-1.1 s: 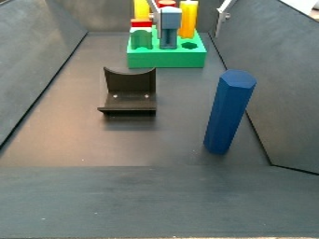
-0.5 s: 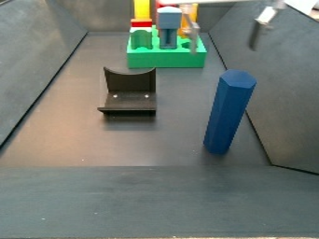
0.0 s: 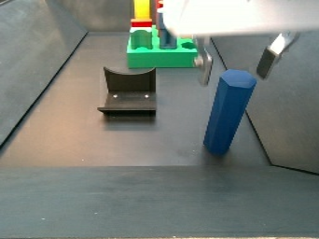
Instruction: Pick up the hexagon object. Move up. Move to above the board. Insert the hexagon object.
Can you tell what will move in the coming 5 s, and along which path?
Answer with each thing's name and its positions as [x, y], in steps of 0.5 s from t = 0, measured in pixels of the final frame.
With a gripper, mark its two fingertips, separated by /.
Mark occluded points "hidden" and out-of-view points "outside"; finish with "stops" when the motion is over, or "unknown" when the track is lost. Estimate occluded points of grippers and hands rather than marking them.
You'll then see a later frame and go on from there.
dark blue hexagonal peg: [229, 111] [229, 111] [225, 111] [225, 110] [228, 100] [233, 77] [232, 51] [230, 24] [226, 2] [209, 1] hidden
gripper: [206, 80]/[257, 75] [206, 100]/[252, 93] [219, 97]/[240, 94] [217, 97]/[238, 94] [219, 86]/[241, 84] [224, 64]/[248, 63] [228, 19]/[254, 21] outside outside outside outside

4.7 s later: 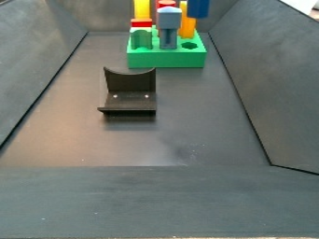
dark blue hexagonal peg: [203, 0] hidden hidden hidden [203, 0] [204, 6] [200, 12] [196, 16] [193, 19] [195, 25] [197, 31]
gripper: outside outside outside outside outside outside [194, 0]/[207, 0] [189, 1]/[202, 1] [185, 1]/[199, 2] [191, 11]/[204, 12] [191, 17]/[204, 17]

